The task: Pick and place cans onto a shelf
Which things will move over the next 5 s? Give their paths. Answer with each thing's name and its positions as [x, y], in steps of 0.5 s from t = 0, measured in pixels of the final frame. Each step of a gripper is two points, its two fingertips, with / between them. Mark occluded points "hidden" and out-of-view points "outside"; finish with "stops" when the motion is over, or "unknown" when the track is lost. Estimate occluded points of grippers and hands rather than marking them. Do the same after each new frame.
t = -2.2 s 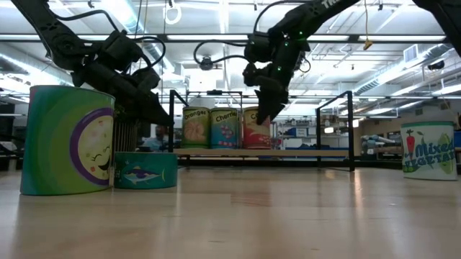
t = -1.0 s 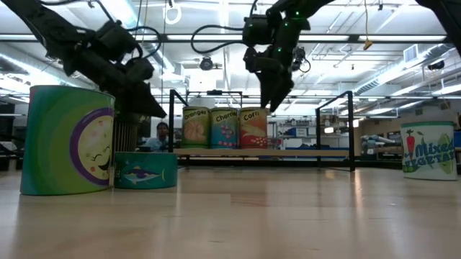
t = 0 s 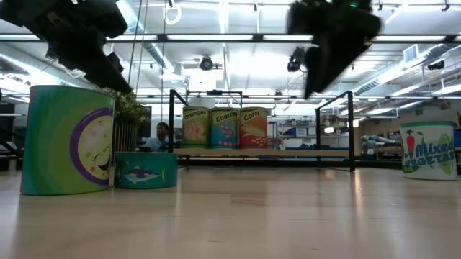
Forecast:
white mixed vegetables can: [429, 150] [429, 150] [435, 150] [428, 145] [370, 122] [302, 113] [291, 134] [289, 134] [283, 134] [275, 134] [267, 134]
robot's right gripper: [317, 93]/[304, 100] [383, 141]/[374, 138] [420, 148]/[407, 145] outside/[444, 159] [363, 116]/[359, 118] [295, 114]/[292, 112] [296, 143]/[293, 141] [295, 119]/[294, 118] [307, 118]/[306, 114] [289, 127]/[288, 121] [279, 125]/[281, 123]

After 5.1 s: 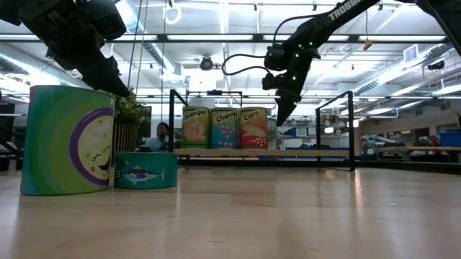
green can with smiling face: [68, 140] [68, 140] [68, 140] [68, 140] [68, 140] [78, 140] [137, 141] [227, 143] [241, 144] [254, 144] [277, 119]
teal tuna fish can: [145, 170] [145, 170] [145, 170] [145, 170] [145, 170] [151, 170] [178, 170] [183, 170] stops
robot's left gripper: [128, 95]/[121, 84] [128, 95]/[121, 84] [119, 103]/[112, 93] [39, 114]/[19, 92] [3, 100]/outside outside [94, 156]/[76, 152] [189, 134]/[187, 128] [201, 133]/[200, 127] [219, 122]/[219, 115] [204, 109]/[202, 102]
robot's right gripper: [277, 125]/[279, 124] [271, 122]/[274, 122] [283, 123]/[287, 121] [282, 109]/[285, 110] [263, 112]/[263, 113] [227, 88]/[233, 99] [224, 61]/[230, 84] [236, 60]/[229, 78] [294, 96]/[271, 100] [248, 133]/[235, 131] [276, 116]/[265, 117]

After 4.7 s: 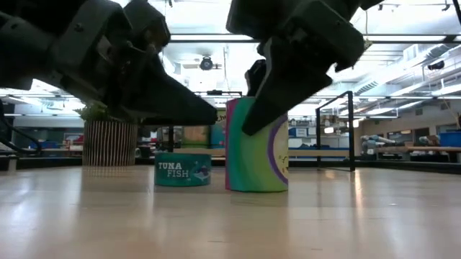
green can with smiling face: [257, 144] [290, 103] [290, 117] [286, 123] [283, 130] stops
teal tuna fish can: [183, 170] [183, 170] [183, 170] [183, 170] [183, 170] [183, 170] [183, 170] [183, 170] [199, 170] [219, 169] [241, 163]
robot's left gripper: [216, 121]/[216, 114] [190, 92]/[187, 84] [161, 76]/[156, 67] [160, 77]/[157, 70] [160, 80]/[157, 73] [149, 87]/[142, 78] [140, 128]/[122, 116] [142, 161]/[129, 156] [169, 178]/[163, 178] [189, 172]/[187, 173] [191, 156]/[187, 152]
robot's right gripper: [249, 133]/[239, 132] [282, 96]/[275, 96] [280, 110]/[281, 109] [276, 122]/[278, 120] [272, 128]/[276, 125] [273, 112]/[277, 109] [254, 81]/[255, 81] [230, 97]/[231, 105] [210, 155]/[214, 153] [216, 167]/[216, 163] [247, 148]/[242, 146]

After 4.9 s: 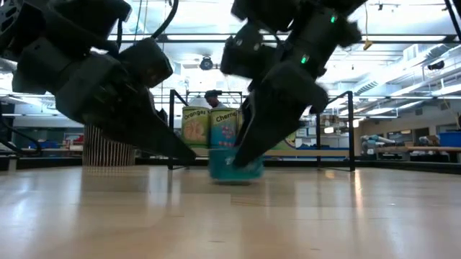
teal tuna fish can: [236, 165] [262, 154] [287, 144] [313, 134] [316, 142] stops
robot's left gripper: [193, 162]/[190, 159] [183, 151]/[176, 143] [188, 147]/[182, 139] [183, 145]/[176, 136] [187, 103]/[178, 90] [144, 55]/[134, 41] [135, 43]/[129, 32] [134, 50]/[133, 48] [133, 58]/[133, 58] [119, 40]/[119, 40] [103, 34]/[103, 34]
robot's right gripper: [236, 165]/[232, 160] [299, 103]/[295, 100] [316, 129]/[314, 123] [311, 136]/[313, 131] [313, 131]/[313, 127] [310, 86]/[314, 90] [322, 65]/[323, 78] [338, 63]/[335, 80] [352, 66]/[345, 83] [356, 60]/[349, 80] [355, 59]/[349, 82]

